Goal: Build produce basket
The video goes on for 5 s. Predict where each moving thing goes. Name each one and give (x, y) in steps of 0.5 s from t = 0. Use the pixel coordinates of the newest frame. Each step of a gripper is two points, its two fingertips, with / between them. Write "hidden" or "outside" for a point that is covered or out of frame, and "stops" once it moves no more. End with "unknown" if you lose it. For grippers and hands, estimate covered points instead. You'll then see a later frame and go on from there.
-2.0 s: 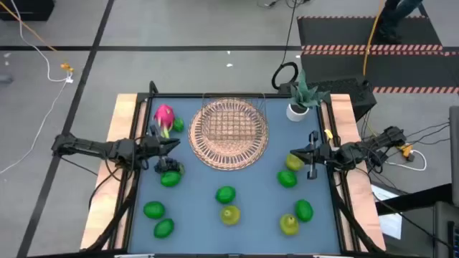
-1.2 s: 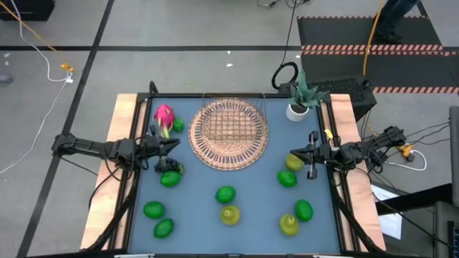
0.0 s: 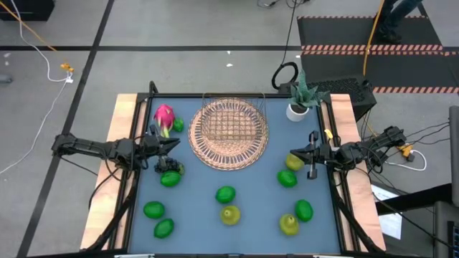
robot's left gripper: (180, 140)/(180, 142) (174, 129)/(175, 130) (167, 113)/(168, 114) (182, 103)/(189, 111) (198, 88)/(206, 98) (203, 113)/(208, 124) (193, 114)/(199, 123) (191, 121)/(197, 131) (198, 127)/(203, 136) stops
robot's right gripper: (289, 154)/(289, 154) (302, 134)/(303, 133) (299, 132)/(302, 126) (303, 123)/(310, 113) (293, 122)/(300, 114) (265, 137)/(270, 126) (259, 133)/(265, 123) (259, 132)/(265, 122) (284, 134)/(293, 127) (296, 152)/(305, 146) (293, 152)/(299, 148)

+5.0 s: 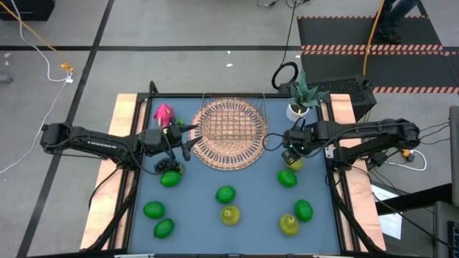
yellow-green pear: (294, 161) (295, 161) (293, 153) (268, 114) (251, 103) (250, 114) (251, 120) stops
robot's right gripper: (293, 152)/(299, 148) (296, 152)/(297, 151) (292, 144)/(292, 144) (281, 96)/(281, 96) (247, 100)/(247, 99) (244, 111)/(244, 110) (248, 116)/(248, 116) (248, 115)/(250, 111) (253, 116)/(259, 107) (251, 164)/(255, 155) (264, 184)/(269, 176)

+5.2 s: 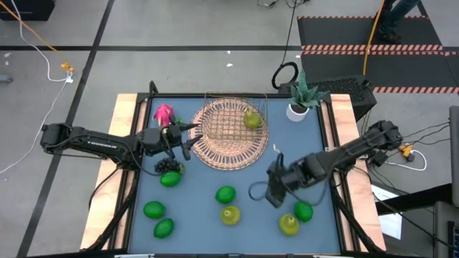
green lime: (287, 178) (287, 179) (288, 180) (285, 179) (272, 173) (254, 151) (247, 111) (238, 97) (232, 103) (237, 112) (240, 116)
robot's right gripper: (272, 194)/(278, 186) (286, 180)/(293, 171) (282, 184)/(291, 171) (282, 185)/(289, 175) (267, 181)/(273, 172) (250, 156)/(254, 144) (243, 115)/(250, 105) (232, 98)/(239, 87) (226, 113)/(232, 103) (235, 118)/(242, 109) (240, 122)/(246, 113)

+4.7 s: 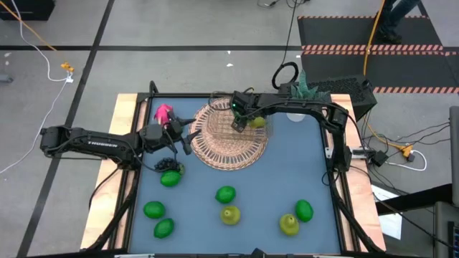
green lime: (240, 115) (241, 116) (243, 115) (246, 110) (248, 112) (249, 114) (254, 118) (261, 124) (260, 130) stops
robot's right gripper: (239, 120)/(245, 111) (236, 124)/(241, 115) (239, 126)/(245, 116) (241, 118)/(249, 106) (249, 108)/(258, 96) (249, 126)/(257, 113) (251, 124)/(258, 113) (257, 126)/(264, 115) (260, 127)/(268, 114) (269, 117)/(279, 107) (272, 126)/(280, 118)

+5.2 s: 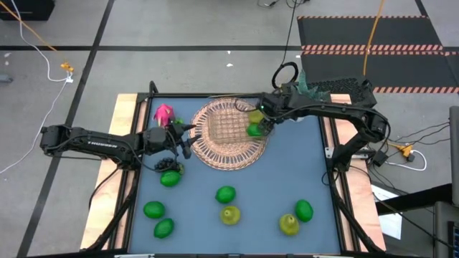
robot's left gripper: (197, 126)/(201, 135) (196, 127)/(201, 136) (195, 130)/(200, 139) (196, 139)/(200, 147) (195, 147)/(198, 156) (193, 151)/(197, 160) (194, 145)/(199, 153) (190, 147)/(195, 156) (186, 141)/(192, 149) (175, 139)/(182, 146) (168, 134)/(176, 140)
robot's right gripper: (264, 122)/(271, 114) (260, 117)/(267, 110) (258, 114)/(265, 105) (235, 141)/(237, 129) (210, 126)/(212, 112) (211, 146)/(211, 133) (225, 137)/(227, 124) (216, 126)/(219, 113) (196, 157)/(198, 146) (180, 169)/(182, 158) (177, 172)/(178, 158)

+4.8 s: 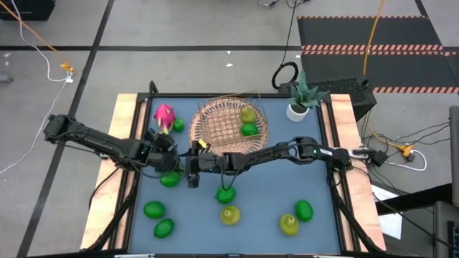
dark grape bunch: (169, 166) (169, 166) (169, 166) (169, 166) (171, 166) (177, 168) (181, 169) (182, 169) (184, 171) (192, 153) (211, 126)
green lime: (170, 178) (170, 178) (170, 178) (170, 178) (169, 179) (170, 184) (171, 194) (171, 199) stops
robot's left gripper: (171, 136)/(178, 144) (159, 130)/(168, 135) (163, 119)/(172, 125) (162, 115)/(171, 121) (162, 115)/(171, 121) (162, 115)/(171, 122) (162, 115)/(171, 122) (162, 115)/(171, 121) (162, 115)/(171, 121) (162, 116)/(172, 123) (171, 120)/(180, 128)
robot's right gripper: (176, 173)/(177, 161) (178, 180)/(179, 165) (177, 171)/(178, 157) (180, 171)/(180, 160) (183, 166)/(183, 165) (194, 166)/(194, 166) (192, 173)/(192, 163) (186, 176)/(187, 160) (189, 170)/(189, 164) (185, 151)/(185, 147) (215, 116)/(216, 112)

